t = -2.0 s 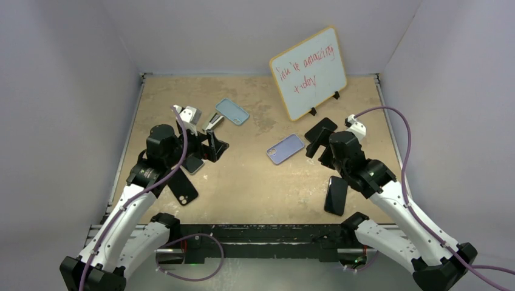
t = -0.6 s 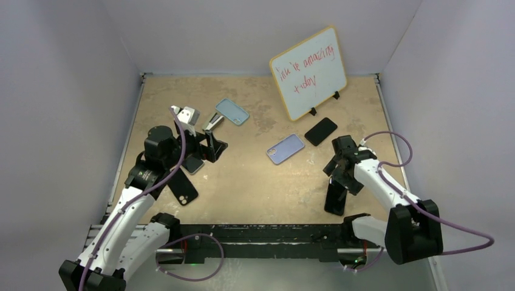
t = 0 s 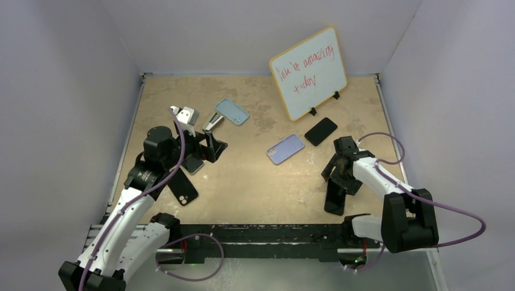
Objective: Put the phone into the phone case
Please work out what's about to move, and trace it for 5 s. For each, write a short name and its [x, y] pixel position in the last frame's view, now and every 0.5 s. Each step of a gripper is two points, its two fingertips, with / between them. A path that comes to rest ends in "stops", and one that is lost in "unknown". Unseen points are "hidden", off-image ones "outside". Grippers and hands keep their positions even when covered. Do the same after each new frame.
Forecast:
lavender phone case: [286, 150] [286, 150] [286, 150] [286, 150] [286, 150] [286, 150] [285, 150] [280, 156] [270, 170] stops
black phone: [336, 195] [327, 191] [323, 189] [323, 189] [322, 190] [321, 192] [319, 192] [316, 192] [310, 190] [304, 182] [283, 167]
robot's left gripper: [206, 135]/[226, 143] [205, 134]/[226, 143] [209, 137]/[229, 143] [241, 134]/[258, 140] [257, 137]/[271, 142] [262, 144]/[271, 148] [268, 149]/[271, 150] [261, 158]/[262, 159] [255, 180]/[263, 181] [251, 167]/[262, 166] [236, 162]/[254, 164]
robot's right gripper: [327, 180]/[346, 191] [320, 177]/[336, 187] [316, 175]/[333, 186] [315, 179]/[332, 187] [315, 180]/[331, 187] [314, 182]/[330, 189] [312, 182]/[328, 189] [309, 182]/[324, 189] [304, 181]/[319, 187] [299, 173]/[313, 180] [277, 157]/[291, 164]

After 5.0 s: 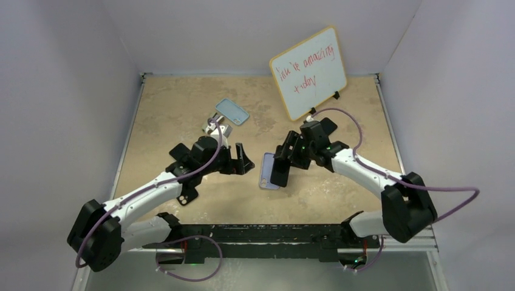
black phone: [282, 166] [270, 163] [270, 167] stops
robot's left gripper: [235, 162]/[253, 164] [229, 166]/[247, 169] [229, 169]/[246, 171] [231, 171]/[247, 172] [232, 172]/[248, 173] [245, 154]/[256, 155] [258, 153]/[266, 153] [265, 155]/[268, 155] [265, 156]/[267, 156] [261, 158]/[268, 158] [255, 172]/[260, 171]
robot's right gripper: [276, 157]/[289, 163] [262, 153]/[276, 159] [264, 158]/[279, 163] [264, 159]/[279, 164] [262, 157]/[279, 163] [272, 161]/[285, 165] [278, 157]/[287, 160] [276, 157]/[283, 159] [276, 157]/[282, 159] [274, 156]/[283, 158] [278, 169]/[286, 172]

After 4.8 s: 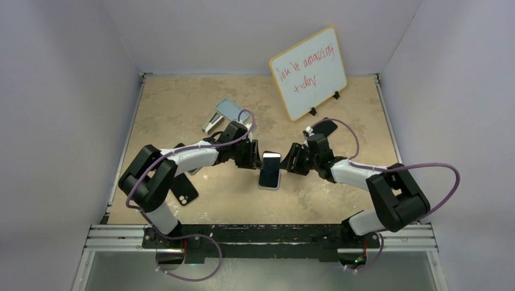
lavender phone case: [270, 171] [270, 171] [270, 171] [267, 171] [266, 171] [265, 171] [262, 170] [260, 168] [261, 169] [259, 157] [261, 153]
black phone: [270, 170] [270, 170] [270, 170] [267, 170] [266, 171] [265, 171] [261, 169] [259, 167] [260, 168] [259, 157] [261, 153]
robot's left gripper: [257, 167]/[263, 167] [260, 174]/[261, 174] [261, 176]/[262, 175] [258, 178]/[260, 178] [251, 168]/[255, 167] [253, 170]/[255, 170] [251, 175]/[252, 174] [250, 176]/[251, 175] [249, 176]/[251, 175] [236, 149]/[246, 148] [242, 142]/[245, 147]
robot's right gripper: [279, 166]/[287, 169] [272, 171]/[281, 175] [272, 170]/[279, 175] [266, 166]/[271, 170] [272, 164]/[280, 170] [266, 165]/[277, 172] [261, 162]/[271, 169] [259, 161]/[265, 166] [262, 169]/[262, 170] [262, 158]/[262, 158] [265, 155]/[265, 155]

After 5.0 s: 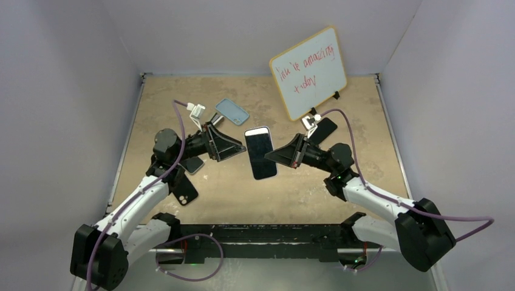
robot's left gripper: [242, 142]/[245, 147] [246, 139]/[244, 142] [248, 140]/[248, 140] [250, 139]/[250, 139] [251, 137]/[251, 137] [256, 142]/[257, 142] [252, 153]/[254, 153] [254, 159]/[255, 160] [249, 155]/[254, 156] [252, 140]/[255, 141] [253, 143]/[254, 143]

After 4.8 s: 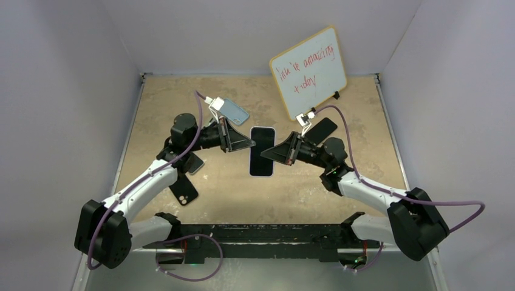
lavender phone case: [262, 151] [261, 154] [260, 157] [260, 159] [261, 159] [260, 160] [259, 161] [266, 161] [273, 162] stops
black phone: [262, 151] [261, 154] [260, 157] [260, 159] [261, 159] [260, 160] [259, 161] [266, 161] [272, 161] stops
robot's left gripper: [254, 142]/[255, 142] [254, 145]/[254, 145] [254, 149]/[255, 149] [251, 151]/[252, 151] [247, 142]/[252, 144] [252, 142]/[254, 143] [247, 141]/[252, 143] [225, 140]/[242, 147] [221, 143]/[238, 151] [218, 142]/[237, 150] [211, 141]/[232, 148]
robot's right gripper: [261, 153]/[261, 153] [260, 154]/[261, 153] [261, 148]/[263, 148] [262, 146]/[263, 146] [264, 144]/[264, 144] [261, 148]/[261, 148] [261, 149]/[261, 149] [266, 147]/[266, 147] [272, 149]/[276, 150] [281, 141]/[291, 144] [302, 124]/[320, 136]

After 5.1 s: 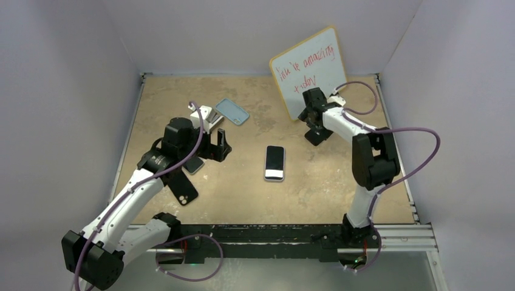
light blue phone case: [233, 112] [233, 112] [233, 112] [233, 112] [233, 112] [233, 112] [233, 112] [233, 112] [234, 112] [237, 123] [241, 146]
robot's left gripper: [209, 141]/[231, 148] [209, 141]/[230, 148] [207, 140]/[229, 147] [200, 142]/[224, 145] [204, 142]/[224, 138] [216, 128]/[230, 121] [226, 121]/[235, 115] [229, 122]/[236, 118] [232, 122]/[237, 120] [230, 131]/[231, 131] [231, 154]/[233, 154]
robot's right gripper: [308, 121]/[324, 134] [316, 125]/[330, 139] [317, 125]/[330, 138] [317, 125]/[331, 138] [318, 126]/[330, 139] [319, 129]/[331, 140] [320, 135]/[332, 145] [320, 135]/[332, 145] [319, 137]/[332, 147] stops

